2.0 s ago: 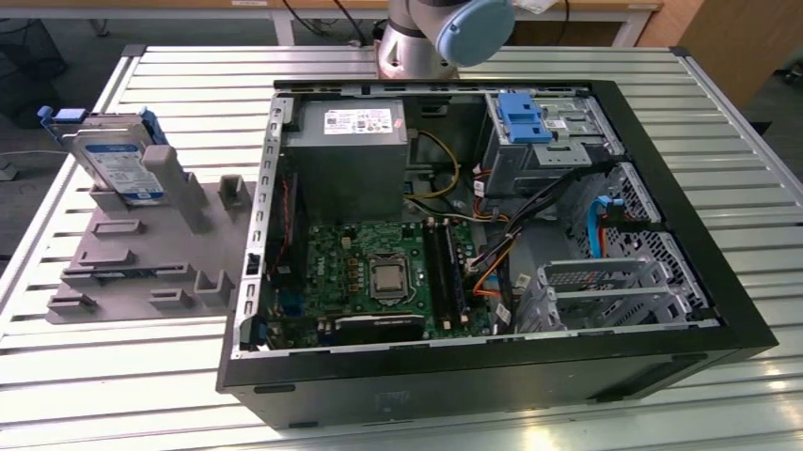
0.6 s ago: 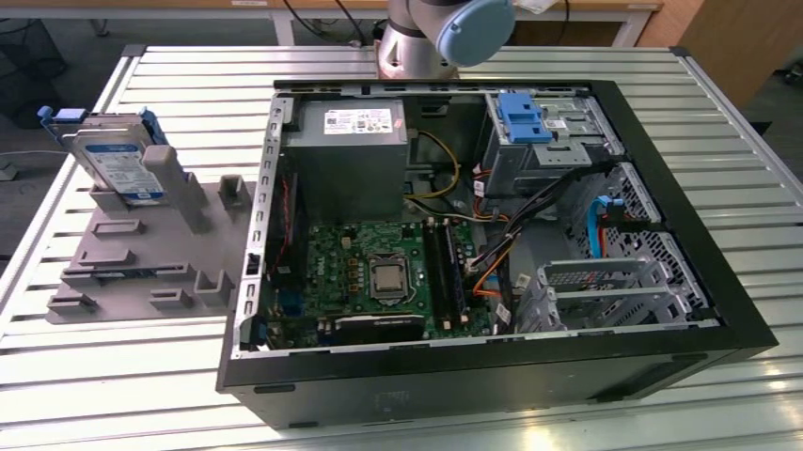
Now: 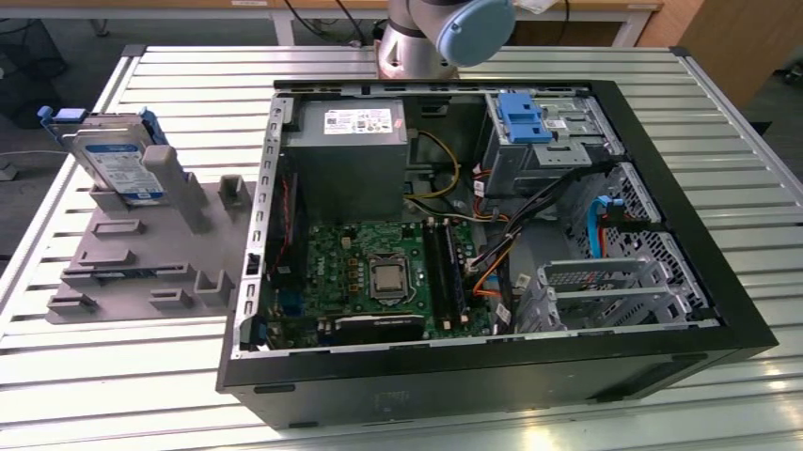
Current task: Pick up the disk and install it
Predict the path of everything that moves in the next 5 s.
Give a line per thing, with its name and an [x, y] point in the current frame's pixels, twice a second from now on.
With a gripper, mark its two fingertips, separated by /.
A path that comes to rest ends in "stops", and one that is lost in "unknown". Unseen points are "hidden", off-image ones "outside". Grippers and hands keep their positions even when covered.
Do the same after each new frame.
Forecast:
gripper: [9, 101]/outside [9, 100]/outside [8, 99]/outside [7, 98]/outside [5, 95]/outside [4, 95]/outside [2, 93]/outside outside stops

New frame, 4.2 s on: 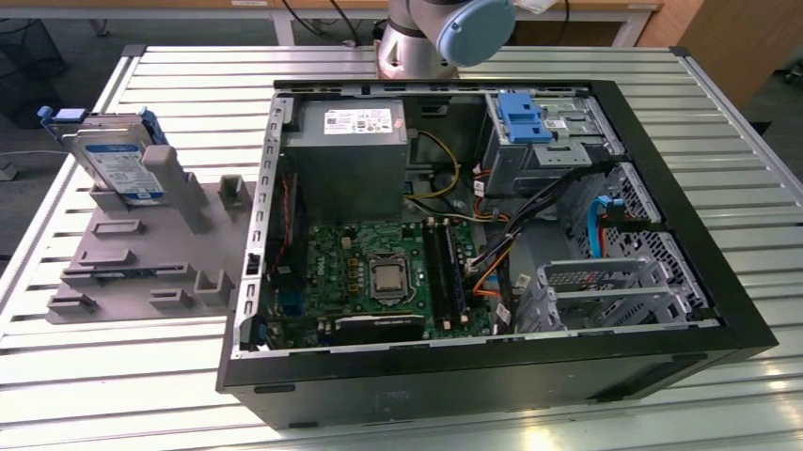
gripper: outside outside outside outside [1, 85]/outside [4, 85]/outside outside outside outside [10, 80]/outside [15, 80]/outside

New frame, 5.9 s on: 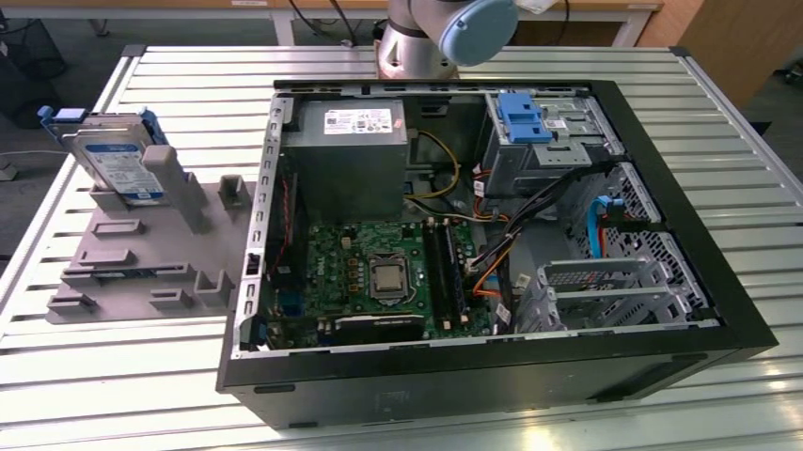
gripper: [15, 80]/outside [16, 80]/outside [32, 80]/[12, 102] [34, 82]/[15, 104] [32, 86]/[12, 108] [32, 86]/[12, 108] [34, 86]/[14, 108] [46, 86]/[27, 108] [52, 87]/[33, 110] [53, 93]/[34, 116] [71, 94]/[53, 117]

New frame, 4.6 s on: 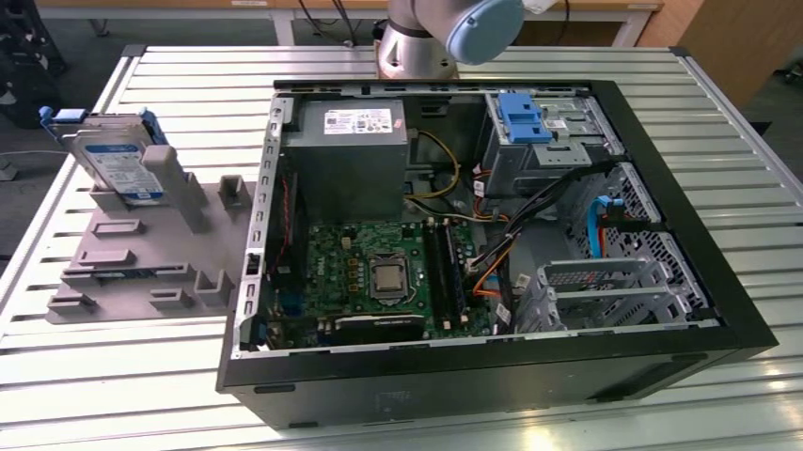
gripper: [56, 94]/[37, 117] [73, 94]/[55, 117] [74, 94]/[56, 117] [74, 95]/[57, 117] [75, 95]/[57, 117] [74, 98]/[56, 121] [77, 103]/[59, 125] [79, 105]/[62, 127] [82, 109]/[66, 132] [85, 113]/[68, 135] [88, 118]/[72, 140]

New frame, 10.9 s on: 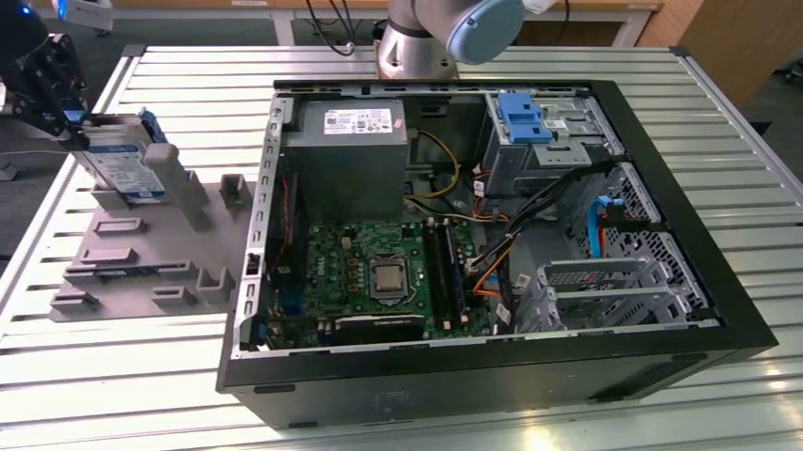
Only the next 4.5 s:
hard disk in blue caddy: [123, 158] [123, 158] [123, 158] [123, 158] [123, 158] [119, 152] [115, 146] [109, 138] [100, 126] [90, 110]
gripper: [90, 133]/[82, 149] [91, 132]/[82, 149] [91, 130]/[81, 151] [90, 132]/[82, 148] [90, 132]/[82, 148] [86, 126]/[77, 142] [81, 120]/[73, 136] [73, 109]/[64, 125] [63, 95]/[54, 111] [51, 77]/[40, 93]

